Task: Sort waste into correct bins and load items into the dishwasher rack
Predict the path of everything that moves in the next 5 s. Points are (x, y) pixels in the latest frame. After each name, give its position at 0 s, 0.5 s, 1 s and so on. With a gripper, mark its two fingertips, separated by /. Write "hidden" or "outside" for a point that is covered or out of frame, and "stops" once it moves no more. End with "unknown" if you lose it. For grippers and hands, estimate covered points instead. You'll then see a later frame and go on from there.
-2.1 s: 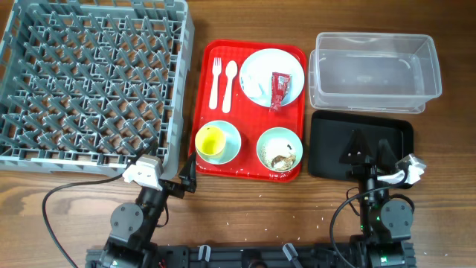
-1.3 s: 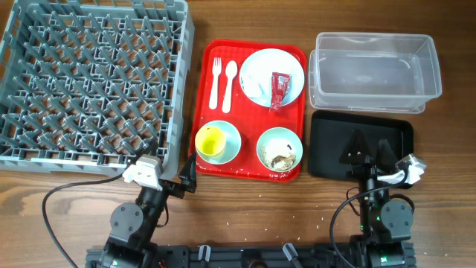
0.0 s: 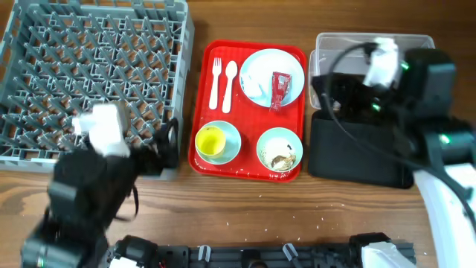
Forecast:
crumpled white napkin: (256, 82) (256, 82) hidden hidden hidden (341, 89) stops
red sauce packet: (280, 90) (280, 90) (280, 90) (294, 86) (317, 80) (340, 74) (344, 69) stops
green bowl: (280, 150) (280, 150) (280, 150) (280, 150) (280, 150) (280, 150) (280, 150) (289, 146) (324, 133) (343, 132) (342, 130)
rice and food scraps: (280, 155) (280, 155) (280, 155) (280, 155) (280, 155) (280, 155) (280, 155) (291, 152) hidden (358, 162) (358, 160)
robot's left gripper: (129, 120)/(174, 121) (144, 108)/(188, 105) stops
robot's right gripper: (313, 81)/(346, 81) (250, 83)/(262, 81) (283, 60)/(283, 60) (280, 69)/(304, 69) (279, 92)/(279, 93) (330, 60)/(350, 65) (249, 144)/(262, 144) (270, 142)/(270, 142) (327, 136)/(327, 136) (348, 133)/(348, 133) (352, 125)/(352, 125)

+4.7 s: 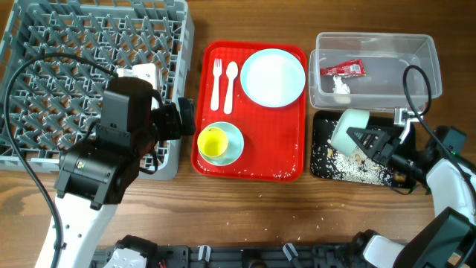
green bowl: (350, 131) (337, 129) (294, 132) (282, 133) stops
rice and food scraps: (358, 162) (358, 159) (361, 154) stops
yellow cup: (213, 142) (213, 142) (213, 142) (213, 142) (220, 126) (232, 108) (233, 101) (221, 106) (211, 101) (167, 105) (151, 123)
robot's left gripper: (147, 107)/(190, 104) (147, 107)/(190, 104) (147, 107)/(190, 104) (148, 106)/(191, 103) (137, 143)/(179, 135) (169, 126)/(200, 116) (214, 114)/(210, 115) (218, 116)/(215, 118) (217, 112)/(214, 116) (137, 137)/(155, 127) (138, 132)/(157, 124)
robot's right gripper: (349, 130)/(349, 130) (346, 125)/(346, 125) (264, 139)/(264, 139) (241, 135)/(263, 128) (226, 137)/(235, 136) (282, 85)/(282, 85) (229, 102)/(229, 101) (227, 101)/(228, 98) (227, 107)/(234, 94) (257, 101)/(269, 94) (259, 102)/(272, 95)

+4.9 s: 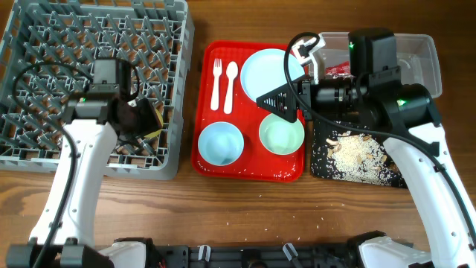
robot's left gripper: (134, 131)/(153, 123) (133, 133)/(169, 118) (103, 148)/(152, 149) (103, 148)/(152, 149) (103, 148)/(152, 149) (103, 148)/(152, 148) (116, 131)/(163, 138) (203, 97)/(235, 98) (212, 85)/(226, 85) (216, 86)/(218, 86) (209, 71)/(209, 71)
robot's right gripper: (259, 102)/(272, 95) (264, 105)/(280, 100) (266, 110)/(298, 105) (282, 93)/(321, 96) (308, 148)/(346, 131) (314, 147)/(352, 133) stops

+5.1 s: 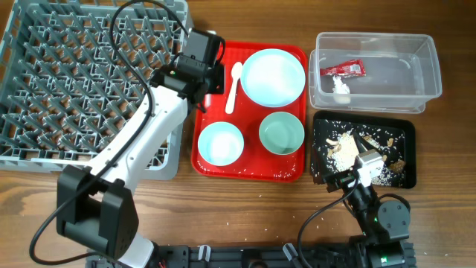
green bowl: (281, 133) (281, 133) (281, 133) (281, 133) (281, 133) (281, 133) (281, 133) (281, 133) (232, 102) (158, 77) (136, 74)
white plastic fork: (209, 82) (164, 91) hidden hidden hidden hidden hidden (169, 97) hidden hidden hidden
white plastic spoon: (234, 87) (234, 87) (234, 87) (236, 88) hidden hidden (169, 94) (169, 94) hidden hidden hidden
robot's left gripper: (207, 75)/(208, 75) (153, 73)/(160, 74) (226, 86)/(243, 90) (231, 88)/(240, 90) (225, 97)/(225, 97) (170, 74)/(170, 74) (184, 72)/(203, 74) (256, 121)/(269, 123) (251, 129)/(251, 129) (120, 68)/(120, 68) (128, 70)/(128, 70)

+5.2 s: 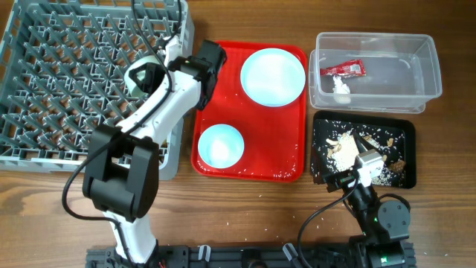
green bowl: (144, 76) hidden hidden (158, 92) (158, 92) hidden hidden hidden (158, 92) stops
light blue bowl: (221, 146) (221, 146) (218, 146) (215, 144) (187, 123) (111, 87) (104, 83) (123, 87) (135, 90) stops
light blue plate: (273, 77) (273, 77) (273, 77) (273, 77) (273, 77) (273, 77) (273, 77) (273, 77) (273, 77) (234, 76) (169, 75)
robot's left gripper: (132, 74)/(142, 77) (173, 80)/(196, 82) (197, 144)/(211, 142) (186, 147)/(200, 145) (151, 110)/(151, 110) (101, 84)/(101, 84) (96, 87)/(97, 87) (118, 89)/(129, 90) (226, 71)/(246, 71) (247, 109)/(247, 109) (114, 74)/(115, 74)

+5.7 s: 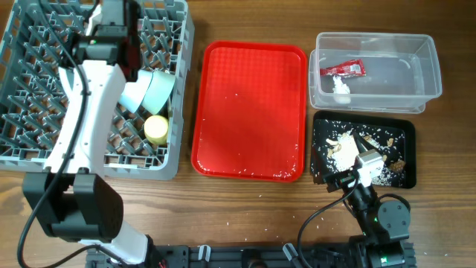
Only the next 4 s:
light blue plate: (79, 72) hidden hidden (94, 62) (121, 65) stops
robot's left gripper: (60, 62)/(60, 62) (70, 45)/(70, 45) (61, 30)/(61, 30) (57, 34)/(61, 36) (59, 28)/(86, 36) (182, 106)/(227, 123) (132, 128)/(177, 144) (150, 139)/(187, 152) (150, 139)/(187, 152)

